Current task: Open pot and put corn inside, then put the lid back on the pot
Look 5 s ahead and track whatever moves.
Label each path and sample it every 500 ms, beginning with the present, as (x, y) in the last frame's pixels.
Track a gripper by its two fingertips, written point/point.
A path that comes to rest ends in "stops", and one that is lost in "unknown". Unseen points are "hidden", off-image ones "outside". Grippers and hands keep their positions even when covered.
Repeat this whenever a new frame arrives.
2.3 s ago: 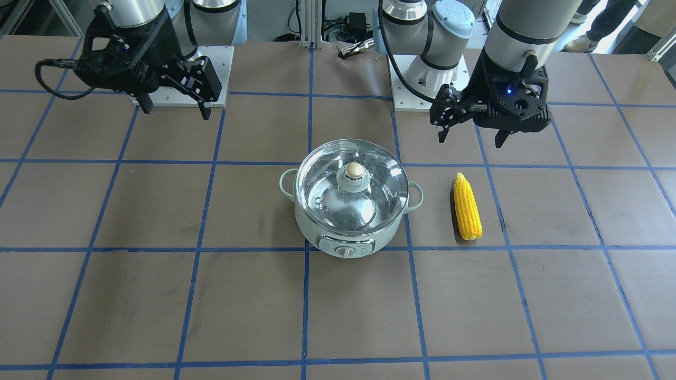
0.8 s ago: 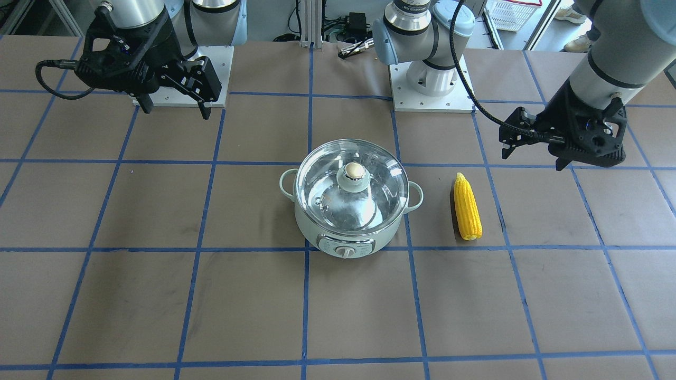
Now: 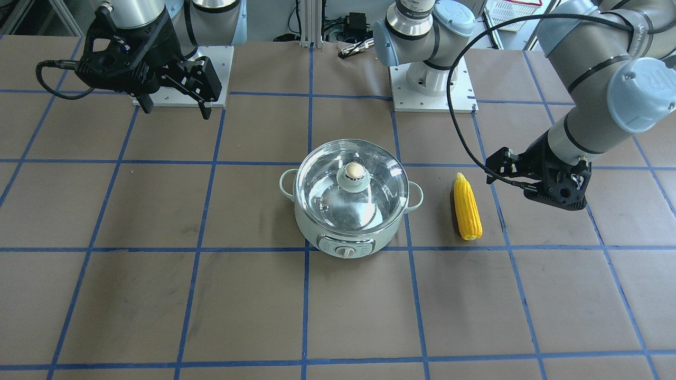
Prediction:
yellow corn cob: (467, 208) (467, 208) (467, 208) (467, 208) (467, 208) (467, 208) (466, 208) (467, 203) (471, 182) (476, 168) (481, 160)
robot's left gripper: (527, 194)/(486, 183) (507, 205)/(471, 193) (494, 209)/(460, 199) (488, 217)/(456, 206) (487, 225)/(455, 215) (484, 228)/(453, 219) (475, 227)/(459, 222) (475, 225)/(463, 222) (483, 200)/(471, 198) (486, 189)/(472, 188) (492, 179)/(477, 178)

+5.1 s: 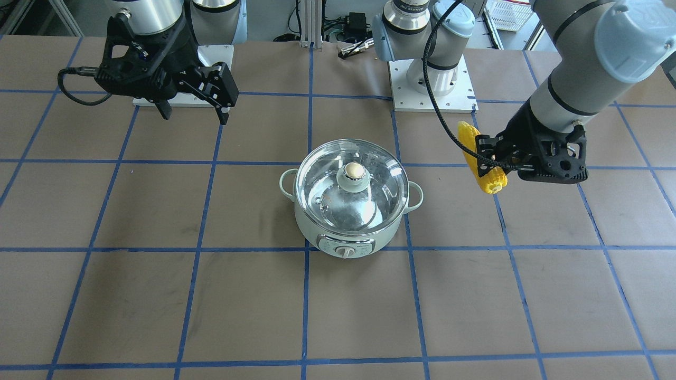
yellow corn cob: (482, 158) (485, 155) (489, 152) (492, 150) (492, 150) (491, 150) (486, 150) (474, 151) (463, 152) (432, 164) (386, 185)
glass pot lid with knob: (352, 185) (352, 185) (352, 185) (352, 185) (352, 185) (352, 185) (337, 178) (303, 162) (269, 147) (243, 136) (223, 129)
robot's left gripper: (495, 176)/(479, 175) (508, 165)/(492, 164) (509, 164)/(492, 163) (507, 165)/(490, 163) (506, 165)/(490, 163) (506, 165)/(490, 164) (505, 167)/(489, 165) (505, 168)/(489, 166) (497, 168)/(480, 167) (433, 165)/(417, 162) (371, 179)/(356, 175)
robot's right gripper: (217, 119)/(164, 113) (313, 151)/(263, 146) (364, 181)/(319, 174) (372, 186)/(329, 180) (369, 183)/(338, 179) (364, 182)/(342, 178) (364, 181)/(342, 178) (363, 176)/(340, 173) (316, 153)/(290, 149) (243, 115)/(214, 113) (217, 110)/(187, 109)

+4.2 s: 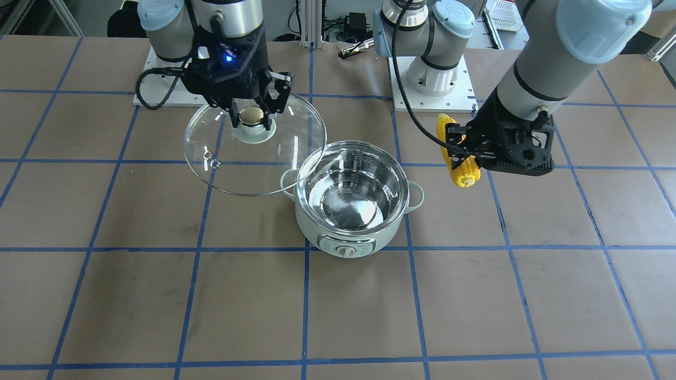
yellow corn cob: (457, 152) (412, 173) (366, 195) (347, 203) stops
glass pot lid with knob: (255, 140) (234, 133) (214, 126) (206, 123) (207, 123) (207, 122) (207, 122) (207, 122) (209, 122) (212, 122) (225, 125)
robot's left gripper: (475, 168)/(458, 166) (402, 168)/(386, 164) (358, 187)/(343, 183) (352, 200)/(339, 196) (367, 207)/(328, 196) (398, 191)/(354, 181) (463, 176)/(415, 173) (506, 163)/(456, 164) (510, 152)/(460, 154) stops
robot's right gripper: (277, 133)/(249, 130) (227, 113)/(197, 111) (216, 109)/(186, 107) (215, 107)/(185, 105) (216, 107)/(186, 105) (215, 107)/(186, 105) (215, 107)/(186, 105) (215, 107)/(186, 105) (215, 106)/(185, 104) (215, 106)/(186, 104) (232, 110)/(203, 108)

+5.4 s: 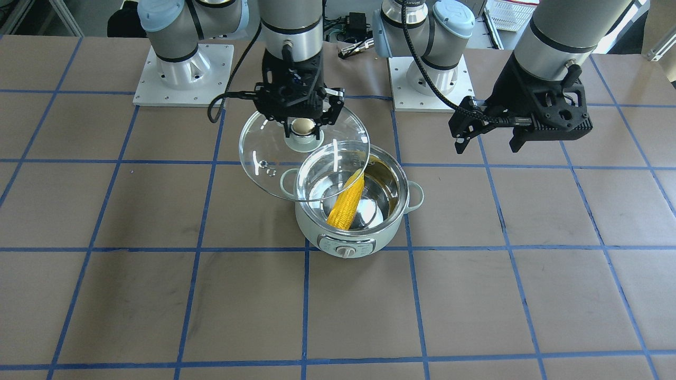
glass pot lid with knob: (304, 150) (328, 167) (350, 183) (351, 184) stops
robot's right gripper: (307, 135)/(280, 132) (353, 162)/(328, 159) (361, 171)/(336, 168) (361, 174)/(338, 171) (363, 175)/(340, 172) (363, 177)/(340, 174) stops

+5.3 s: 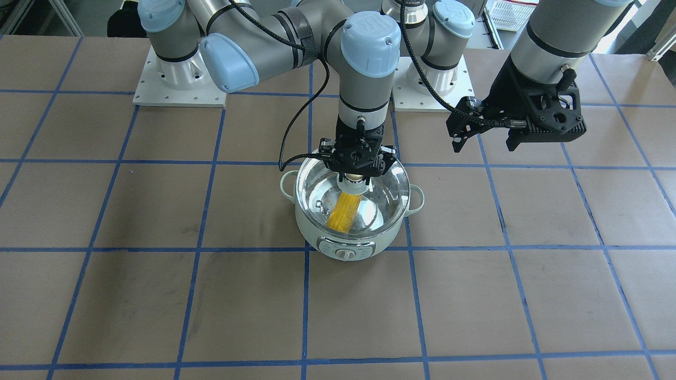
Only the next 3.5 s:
robot's right gripper: (364, 184)/(341, 181) (362, 185)/(340, 182) (373, 183)/(331, 177) (343, 163)/(294, 157) (234, 136)/(178, 129) (179, 121)/(120, 116) stops

